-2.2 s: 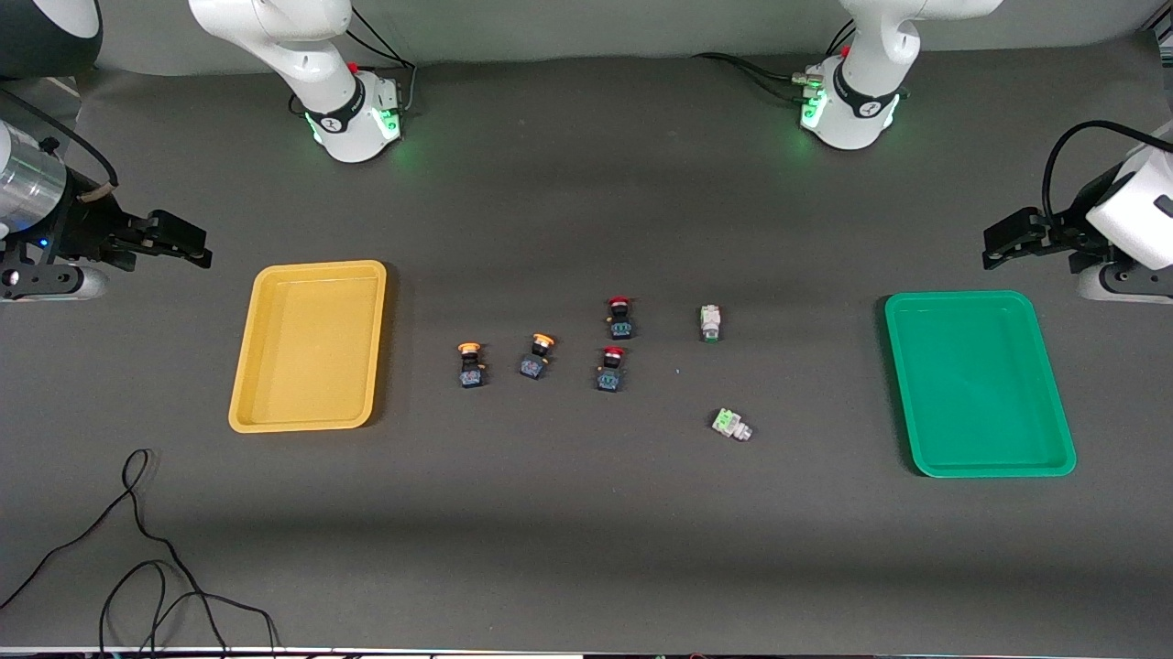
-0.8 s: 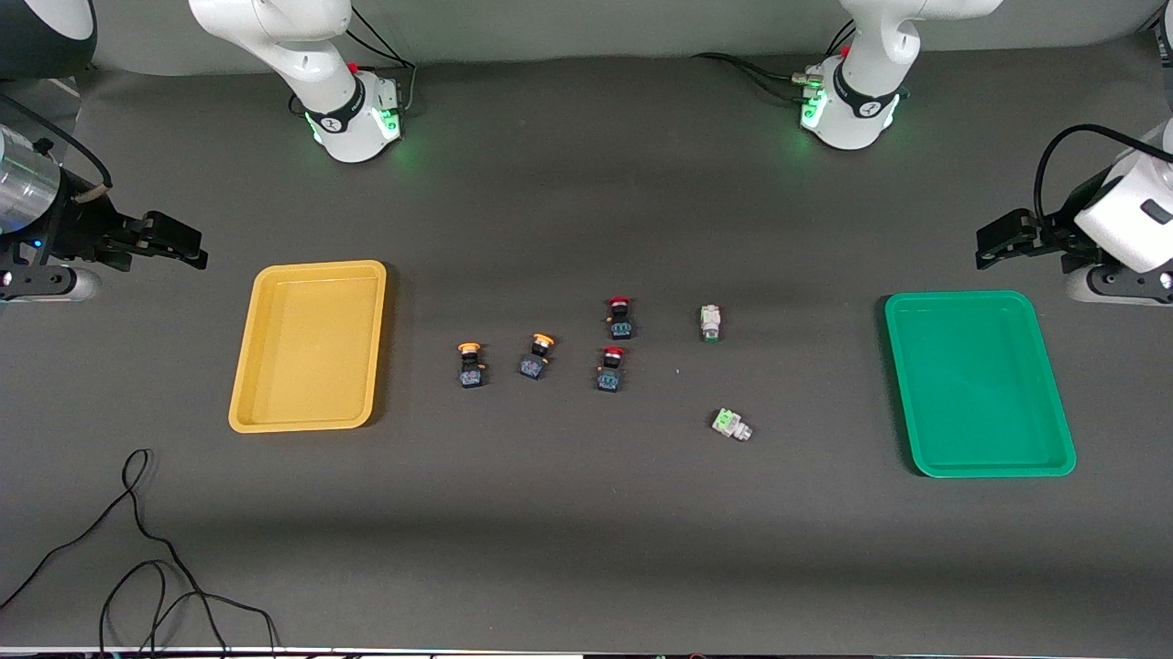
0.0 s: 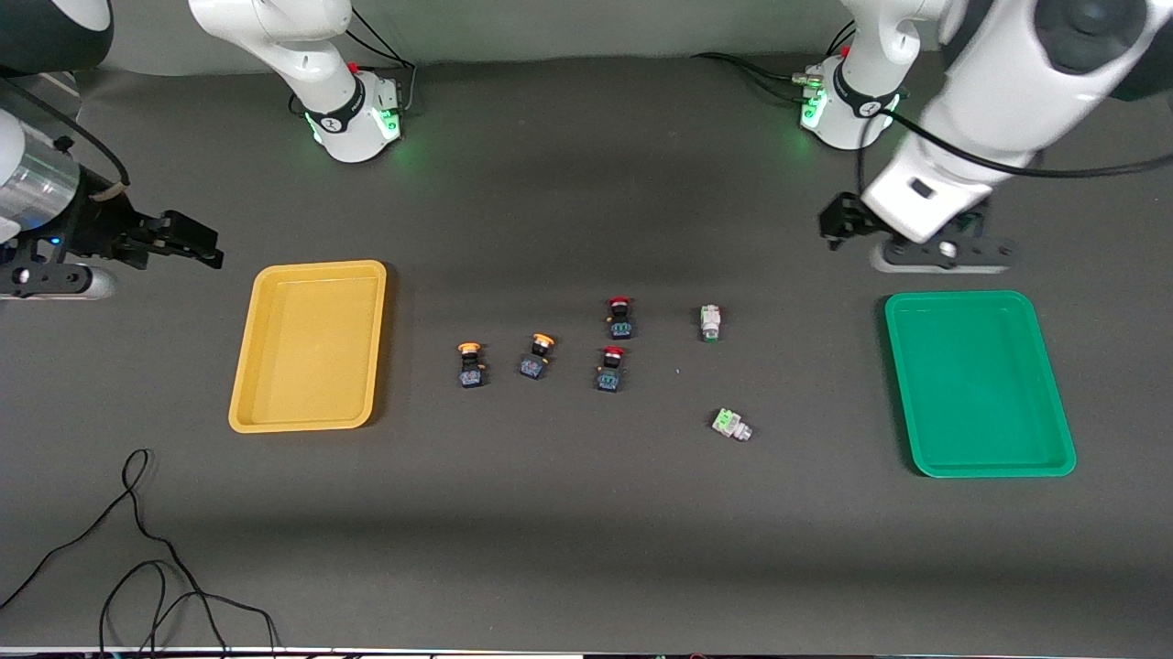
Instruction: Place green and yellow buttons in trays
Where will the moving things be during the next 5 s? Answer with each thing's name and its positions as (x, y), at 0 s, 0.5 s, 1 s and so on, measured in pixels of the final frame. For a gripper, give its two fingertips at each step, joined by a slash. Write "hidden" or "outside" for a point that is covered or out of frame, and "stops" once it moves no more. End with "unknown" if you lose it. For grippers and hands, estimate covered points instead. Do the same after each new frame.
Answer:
yellow-capped black button: (471, 364) (471, 364) (471, 364) (471, 364) (471, 364) (472, 367) (439, 361) (367, 346) (287, 330) (282, 337) (286, 344)
green and white button: (709, 322) (709, 322) (709, 322) (709, 322) (709, 322) hidden hidden hidden (856, 357) (973, 375) (984, 385)
robot's left gripper: (836, 245)/(908, 245) (766, 250)/(832, 250) (716, 276)/(771, 276) (697, 301)/(746, 301) (692, 305)/(740, 305) (688, 311)/(735, 310) (698, 316)/(722, 316) (710, 326)/(728, 325) (819, 345)/(840, 340) (998, 358)/(1019, 355) (939, 382)/(957, 381)
robot's right gripper: (149, 262)/(218, 262) (235, 263)/(302, 265) (356, 301)/(413, 307) (414, 340)/(463, 347) (451, 358)/(497, 363) (465, 367)/(488, 370) (436, 368)/(457, 371) (343, 321)/(368, 326) (273, 325)/(296, 326) (271, 336)/(292, 336) (277, 349)/(298, 348)

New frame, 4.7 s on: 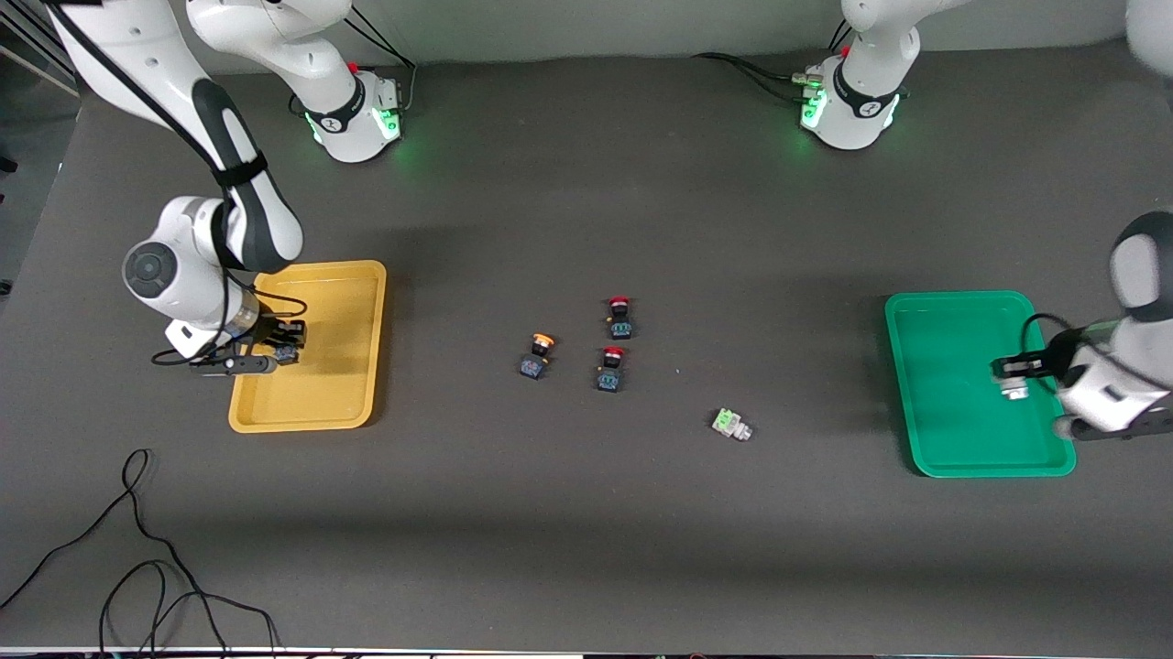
yellow-capped black button: (537, 355) (537, 355) (537, 355) (537, 355) (537, 355) (531, 354) (518, 351) (506, 349) (428, 342) (325, 337) (306, 345)
green and white button: (1014, 381) (965, 388) (937, 388) (935, 384) (935, 384) (935, 384) (935, 384) (935, 384) hidden hidden (935, 384)
green and white button: (731, 425) (731, 425) (731, 425) (731, 425) (731, 425) hidden hidden hidden hidden (866, 396) (1030, 376)
robot's left gripper: (997, 369)/(1018, 366) (928, 382)/(946, 381) (938, 381)/(977, 379) (927, 386)/(986, 382) (790, 405)/(837, 376) (727, 418)/(760, 378) (712, 429)/(743, 393) (724, 431)/(746, 407) (740, 441)/(754, 425) (858, 401)/(880, 389) (1040, 373)/(1067, 369)
robot's right gripper: (278, 344)/(298, 344) (269, 349)/(301, 348) (263, 337)/(309, 336) (332, 331)/(382, 340) (454, 338)/(502, 354) (497, 357)/(540, 373) (519, 358)/(553, 370) (525, 364)/(544, 371) (410, 340)/(433, 346) (305, 342)/(329, 344) (297, 354)/(319, 353)

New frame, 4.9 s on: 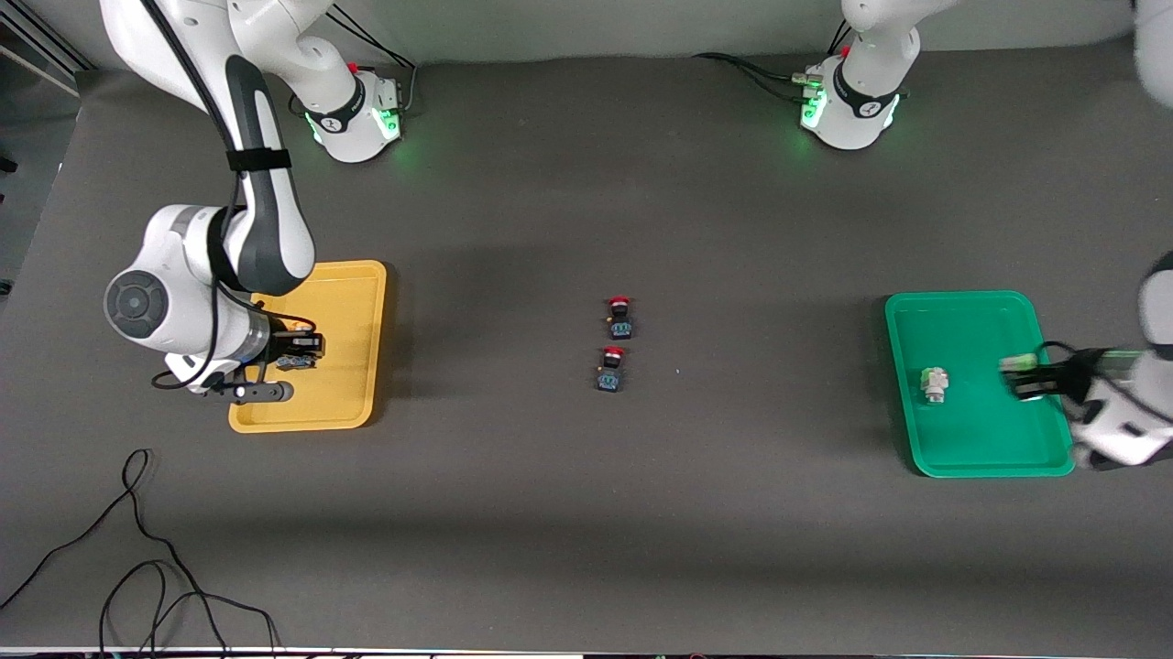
yellow-capped black button: (302, 346) (319, 342) (334, 346) stops
green and white button: (1023, 373) (1058, 386) (1006, 379) stops
robot's left gripper: (1007, 377)/(1033, 372) (1044, 386)/(1068, 385) (1000, 381)/(1041, 380) (1045, 364)/(1109, 362) (1075, 307)/(1148, 304) (1027, 267)/(1106, 270) (981, 259)/(1061, 266) stops
robot's right gripper: (295, 353)/(317, 352) (314, 349)/(333, 347) (312, 351)/(349, 347) (258, 335)/(305, 331) (131, 284)/(185, 282) (99, 261)/(157, 266) (106, 264)/(165, 270) (111, 276)/(175, 280) (123, 263)/(188, 265) (117, 263)/(184, 263) (127, 266)/(196, 265)

